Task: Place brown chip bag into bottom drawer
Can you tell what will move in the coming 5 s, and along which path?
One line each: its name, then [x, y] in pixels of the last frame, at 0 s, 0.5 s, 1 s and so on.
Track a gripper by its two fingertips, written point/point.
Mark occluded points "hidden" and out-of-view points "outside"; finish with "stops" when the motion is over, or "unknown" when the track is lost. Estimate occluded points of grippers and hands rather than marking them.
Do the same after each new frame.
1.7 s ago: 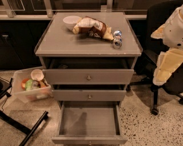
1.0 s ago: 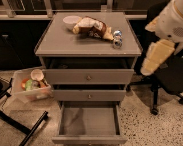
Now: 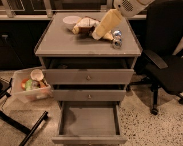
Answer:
robot gripper: [95, 37]/[105, 14] [92, 38]/[103, 16] [90, 39]/[100, 17] [84, 38]/[93, 19] [82, 39]/[89, 22] [82, 39]/[89, 23] [83, 40]/[89, 24] [84, 38]/[90, 23] [84, 37]/[89, 23] [84, 36]/[89, 23] [86, 34]/[89, 24]

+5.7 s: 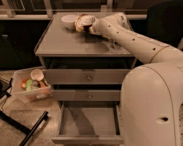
brown chip bag: [92, 26] [93, 22] [94, 18] [96, 15] [100, 20] [104, 25] [95, 32] [83, 40] [80, 42] [86, 63] [93, 81]
robot gripper: [90, 30]/[91, 26] [90, 26]/[92, 21] [91, 21]/[93, 17] [94, 18]/[95, 14] [98, 23]/[99, 18] [101, 28]/[103, 22] [92, 35]/[94, 30] [80, 43]/[82, 37] [77, 45]/[79, 39] [83, 67]/[84, 61] [90, 84]/[91, 78]

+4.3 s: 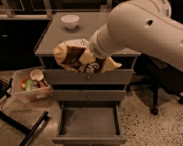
brown chip bag: [84, 57] [91, 75] [93, 81] [86, 88] [76, 100] [72, 105] [72, 107] [78, 108] [83, 112] [87, 114] [89, 115]
robot gripper: [81, 61]/[82, 55] [88, 78]/[89, 73] [90, 84]/[91, 78] [83, 91]/[84, 85] [75, 103]/[75, 98] [71, 107]/[71, 103] [71, 108]/[72, 104] [77, 109]/[77, 105] [82, 112]/[84, 109] [86, 115]/[87, 111] [89, 115]/[90, 112]

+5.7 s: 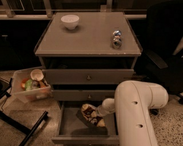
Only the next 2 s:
brown chip bag: [93, 115] [90, 118] [90, 120] stops
robot gripper: [92, 116]/[93, 113] [89, 118]/[91, 115] [88, 119]/[89, 116] [87, 120]/[89, 115] [86, 122]/[89, 113]

